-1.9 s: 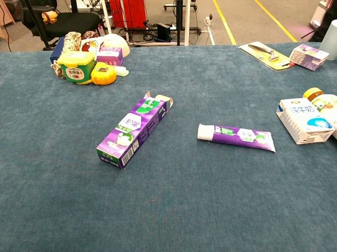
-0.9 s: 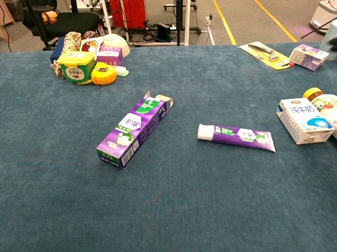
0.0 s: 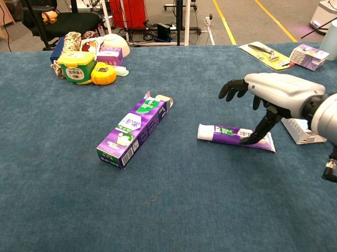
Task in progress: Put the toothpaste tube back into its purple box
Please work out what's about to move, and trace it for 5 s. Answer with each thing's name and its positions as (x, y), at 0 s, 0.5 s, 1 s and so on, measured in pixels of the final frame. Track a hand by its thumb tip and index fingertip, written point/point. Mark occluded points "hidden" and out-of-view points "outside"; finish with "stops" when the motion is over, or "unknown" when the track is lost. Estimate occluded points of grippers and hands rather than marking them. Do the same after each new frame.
purple toothpaste box: (134, 131) (134, 131) (134, 131) (134, 131) (134, 131) (134, 131) (134, 131) (134, 131) (131, 126) (127, 116) (125, 112)
purple toothpaste tube with white cap: (236, 138) (236, 138) (236, 138) (239, 134) (244, 121) (285, 102) (312, 101) (320, 91) (324, 87) (321, 89) (321, 88)
left robot hand: outside outside outside outside outside outside (63, 137)/(83, 65) (111, 153)/(127, 88) (116, 151)/(128, 92) (99, 132)/(107, 78) (102, 127)/(113, 76)
right robot hand: (241, 142)/(220, 97) (236, 147)/(224, 115) (233, 148)/(224, 124) (234, 143)/(228, 121) (239, 130)/(232, 108) (278, 111)/(272, 87) (305, 113)/(301, 88) (315, 103)/(312, 76) (319, 100)/(316, 72) (316, 102)/(314, 75) (316, 102)/(313, 74)

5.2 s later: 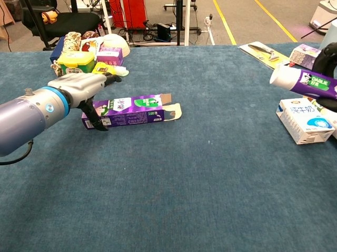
purple toothpaste box: (125, 112) (123, 114) (119, 102) (111, 82) (121, 85) (139, 88) (152, 90) (160, 84) (165, 82) (167, 85) (171, 89)
purple toothpaste tube with white cap: (322, 87) (324, 85) (322, 91) (308, 91) (293, 75) (304, 76) (309, 81) (299, 81) (287, 81) (283, 84) (280, 88)
left robot hand: (107, 129)/(121, 80) (116, 129)/(124, 98) (113, 117)/(120, 87) (101, 97)/(116, 65) (106, 100)/(129, 67) (120, 102)/(147, 68) (133, 104)/(159, 71) (141, 99)/(167, 65) (146, 97)/(173, 62) (148, 100)/(174, 65) (152, 103)/(178, 68)
right robot hand: (317, 101)/(314, 72) (319, 99)/(316, 71) (318, 104)/(314, 77) (302, 104)/(295, 79) (284, 89)/(273, 64) (295, 90)/(283, 66) (302, 95)/(290, 70) (293, 96)/(280, 69) (280, 96)/(268, 68) (275, 98)/(263, 72) (273, 101)/(260, 76)

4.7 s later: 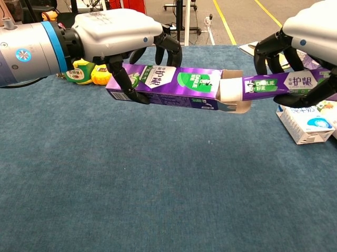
purple toothpaste box: (167, 87) (174, 90) (181, 92) (186, 94) (182, 97) (184, 101) (187, 105) (192, 102) (186, 92) (185, 90) (180, 89)
purple toothpaste tube with white cap: (282, 86) (279, 89) (273, 92) (261, 93) (245, 94) (240, 90) (234, 81) (235, 62) (237, 34) hidden hidden
left robot hand: (148, 102)/(174, 67) (155, 104)/(180, 69) (161, 106)/(186, 70) (171, 110)/(193, 75) (173, 111)/(196, 79) (175, 115)/(197, 83) (178, 119)/(198, 86) (185, 116)/(199, 79) (181, 107)/(187, 71) (180, 105)/(184, 69) (176, 103)/(180, 67)
right robot hand: (274, 99)/(262, 74) (271, 103)/(259, 78) (267, 107)/(255, 83) (261, 109)/(244, 83) (251, 108)/(233, 86) (247, 101)/(230, 82) (245, 93)/(209, 58) (246, 72)/(179, 16) (247, 42)/(197, 2) (234, 46)/(176, 0) (228, 54)/(160, 0)

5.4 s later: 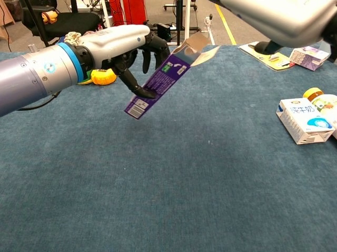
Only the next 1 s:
purple toothpaste box: (160, 84) (136, 93) (141, 107)
left robot hand: (156, 96)/(164, 64) (131, 105)/(146, 78) (130, 102)/(159, 56)
right robot hand: (255, 48)/(197, 0) (308, 53)/(259, 0) (331, 56)/(292, 0)

